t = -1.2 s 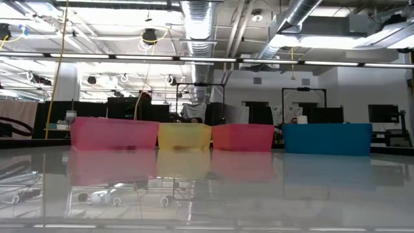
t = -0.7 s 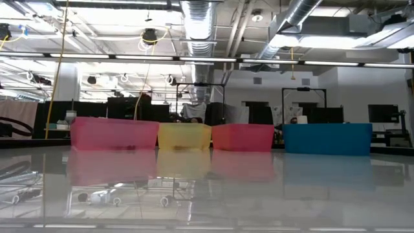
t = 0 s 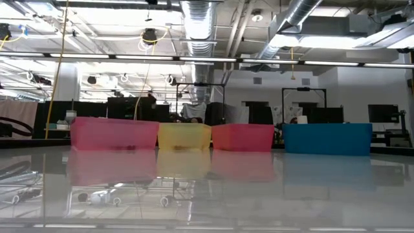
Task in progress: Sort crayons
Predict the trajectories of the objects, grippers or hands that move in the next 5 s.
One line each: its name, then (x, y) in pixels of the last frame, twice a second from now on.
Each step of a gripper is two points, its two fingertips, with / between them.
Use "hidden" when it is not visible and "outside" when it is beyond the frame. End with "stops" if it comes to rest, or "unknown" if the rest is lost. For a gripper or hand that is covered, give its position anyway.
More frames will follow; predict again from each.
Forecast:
crayon: hidden hidden (238, 57) (245, 111) hidden hidden hidden hidden hidden hidden hidden
robot's left gripper: outside outside outside outside outside (164, 10)/outside (166, 5)/outside outside outside (98, 15)/outside (104, 41)/(101, 24)
robot's right gripper: outside outside (233, 45)/(233, 45) (241, 99)/(241, 99) (234, 117)/(238, 119) (232, 62)/(236, 66) outside outside outside outside (342, 11)/(338, 20)

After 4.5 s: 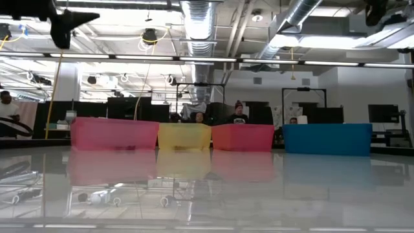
robot's left gripper: (98, 15)/outside (104, 41)/(101, 24) (106, 70)/(103, 54) (106, 66)/(101, 49) stops
robot's right gripper: outside (342, 11)/(338, 20) (344, 37)/(340, 45) (345, 45)/(340, 51) stops

